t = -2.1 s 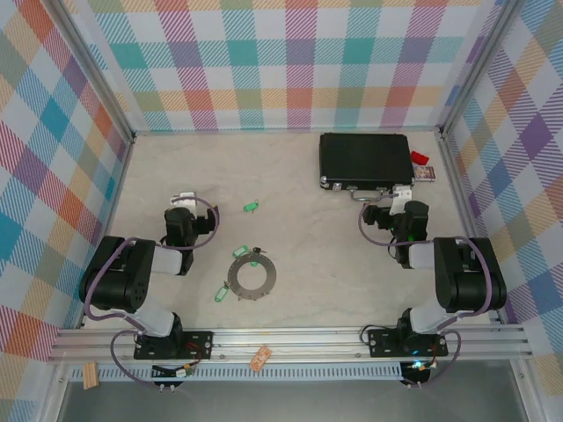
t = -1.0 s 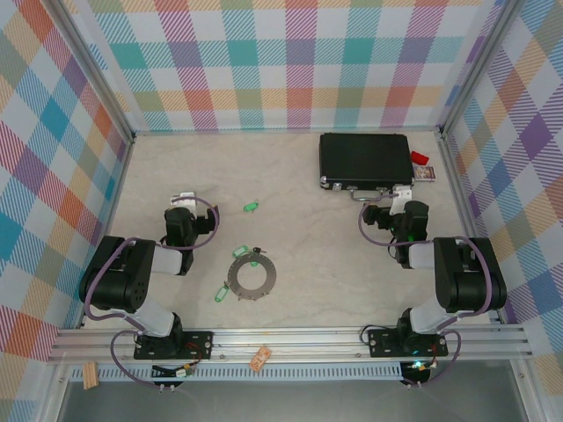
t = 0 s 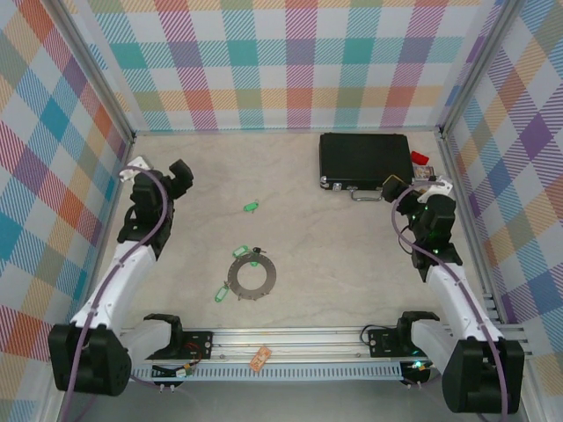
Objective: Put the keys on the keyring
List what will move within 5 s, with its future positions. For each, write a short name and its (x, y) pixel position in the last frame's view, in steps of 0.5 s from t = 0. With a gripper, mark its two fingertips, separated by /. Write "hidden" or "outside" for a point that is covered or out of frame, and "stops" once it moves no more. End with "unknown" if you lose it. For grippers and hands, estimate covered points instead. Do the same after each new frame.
large metal keyring with tagged keys: (251, 275) (251, 275) (251, 275) (251, 275) (251, 275) (251, 275) (251, 274) (258, 265) (274, 246) (293, 226) (302, 232)
robot's left gripper: (149, 185)/(176, 166) (184, 233)/(207, 218) (207, 255)/(228, 248) (224, 278)/(236, 277) (232, 293)/(241, 294) (232, 294)/(238, 295) (234, 294)/(237, 294) (238, 283)/(238, 283) (261, 242)/(261, 242) (285, 216)/(285, 216) (295, 209)/(295, 209)
robot's right gripper: (393, 178)/(419, 191) (342, 194)/(365, 199) (315, 214)/(340, 216) (312, 219)/(337, 221) (313, 218)/(338, 221) (313, 218)/(338, 221) (313, 218)/(338, 221) (311, 219)/(336, 221) (319, 214)/(343, 215) (326, 205)/(340, 201) (320, 207)/(329, 203)

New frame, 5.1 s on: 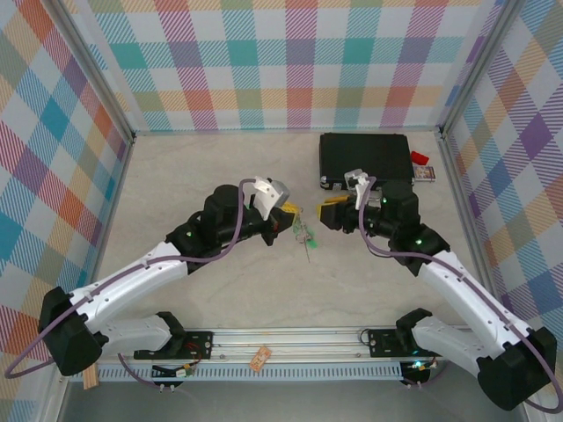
large metal keyring with tagged keys: (304, 235) (302, 233) (300, 238) (302, 238) (307, 237) (307, 235) (312, 238) (305, 239) (307, 233) (309, 227) (325, 217)
robot's left gripper: (297, 209)/(297, 209) (299, 211)/(299, 211) (299, 213)/(299, 213) (299, 213)/(299, 213) (301, 212)/(301, 212) (302, 213)/(302, 213) (304, 212)/(304, 212) (298, 202)/(302, 210) (288, 202)/(293, 210) stops
robot's right gripper: (316, 208)/(325, 203) (310, 213)/(314, 209) (305, 217)/(308, 213) (313, 209)/(318, 203) (310, 215)/(311, 210) (308, 217)/(309, 212) (307, 218)/(308, 216) (309, 216)/(309, 216) (311, 214)/(311, 214) (316, 208)/(316, 208) (336, 193)/(336, 193)

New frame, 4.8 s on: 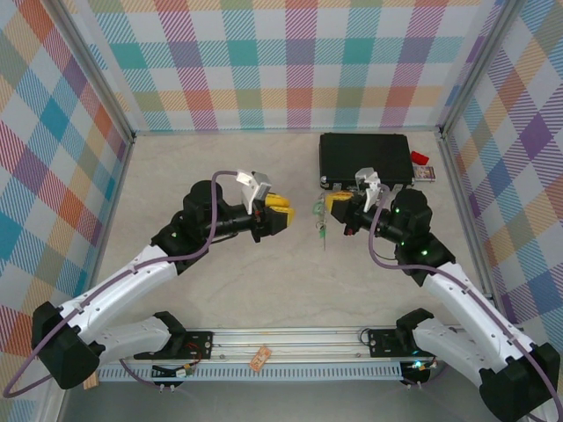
large metal keyring with tagged keys: (322, 220) (330, 212) (336, 206) (325, 213) (315, 221) (304, 229) (303, 230) (302, 232) (303, 227) (301, 220) (294, 213)
robot's left gripper: (288, 203)/(294, 211) (291, 205)/(296, 212) (291, 205)/(296, 212) (293, 202)/(298, 210) (296, 204)/(300, 212) (301, 207)/(303, 212) (304, 210)/(304, 211) (306, 208)/(306, 209) (299, 203)/(299, 203) (296, 202)/(296, 202) (284, 200)/(284, 200)
robot's right gripper: (328, 198)/(328, 198) (343, 191)/(343, 191) (348, 192)/(348, 192) (320, 200)/(320, 200) (312, 208)/(312, 208) (310, 211)/(310, 211) (309, 213)/(309, 213) (309, 214)/(312, 206) (327, 207)/(341, 196) stops

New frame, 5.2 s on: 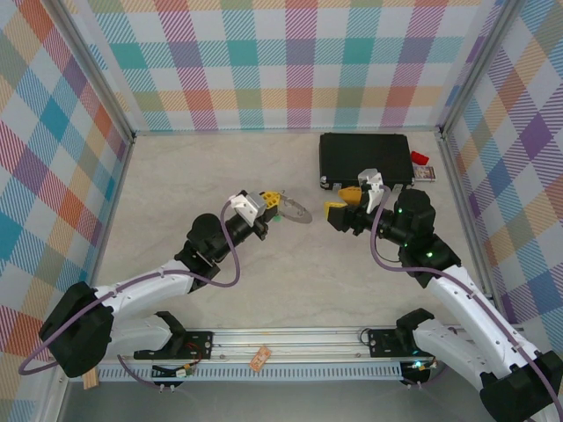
large metal keyring with tagged keys: (291, 209) (279, 212) (276, 214) (285, 216) (291, 223) (296, 225) (303, 224) (303, 220) (300, 213) (292, 217) (278, 213)
robot's left gripper: (279, 195)/(279, 195) (272, 196)/(272, 196) (272, 196)/(272, 196) (274, 198)/(274, 198) (286, 208)/(286, 208) (295, 207)/(295, 207) (298, 194)/(298, 194) (299, 193)/(299, 193) (299, 193)/(299, 193) (292, 191)/(292, 191) (269, 194)/(269, 194)
robot's right gripper: (325, 204)/(339, 193) (324, 205)/(337, 195) (323, 205)/(336, 195) (323, 205)/(336, 195) (324, 211)/(337, 201) (314, 222)/(326, 213) (310, 223)/(321, 213) (310, 223)/(321, 213) (310, 223)/(321, 213) (310, 222)/(321, 213) (304, 223)/(316, 216)

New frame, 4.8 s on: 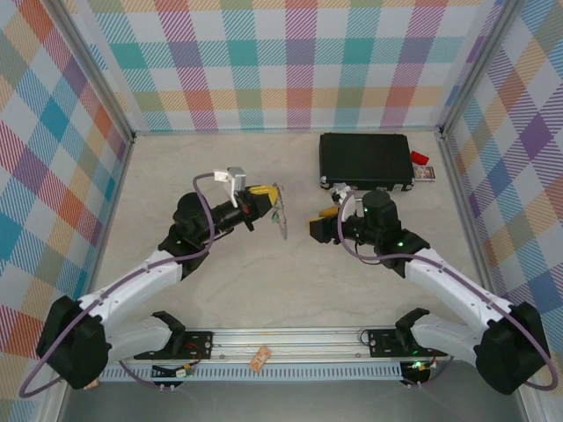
large metal keyring with tagged keys: (280, 212) (276, 214) (248, 215) (244, 214) (242, 217) (243, 218) (245, 217) (248, 216) stops
key with green tag: hidden hidden (252, 207) (252, 207) (252, 207) (255, 209) (273, 225) (309, 254) (320, 262) stops
robot's left gripper: (275, 190)/(275, 190) (260, 196)/(260, 196) (234, 194)/(234, 194) (231, 194)/(231, 194) (231, 195)/(231, 195) stops
robot's right gripper: (307, 223)/(319, 215) (295, 211)/(302, 208) (266, 201)/(272, 201) (258, 199)/(264, 200) (255, 200)/(260, 201) (256, 202)/(257, 202) (276, 220)/(276, 220) (313, 253)/(313, 253) (320, 262)/(320, 262) (321, 265)/(324, 265) (321, 260)/(326, 260)

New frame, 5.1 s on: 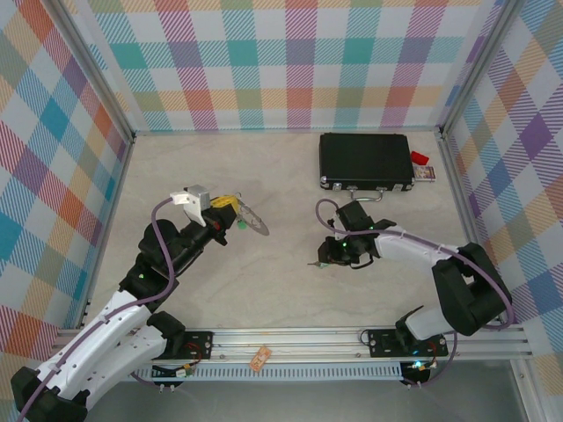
large metal keyring with tagged keys: (251, 217) (249, 219) (250, 219) (253, 216) (253, 220) (258, 222) (277, 224) (287, 231) (295, 236) (301, 239) (300, 242)
key with green tag: (318, 264) (318, 264) (318, 264) (318, 264) (319, 261) (322, 253) (327, 233) (325, 223) (324, 219) (323, 218) (318, 222)
robot's left gripper: (234, 198)/(234, 198) (235, 198)/(235, 198) (235, 198)/(235, 198) (237, 199)/(237, 199) (237, 199)/(237, 199) (243, 201)/(243, 201) (270, 206)/(270, 206) (283, 211)/(283, 211) (293, 217)/(293, 217) (296, 221)/(296, 221) (293, 222)/(293, 222)
robot's right gripper: (320, 259)/(325, 260) (321, 264)/(325, 265) (320, 264)/(325, 264) (321, 264)/(325, 264) (322, 265)/(322, 265) (323, 249)/(323, 249) (332, 224)/(332, 224) (331, 212)/(332, 212) (325, 214)/(325, 213) (325, 213)/(325, 213) (320, 215)/(320, 215)

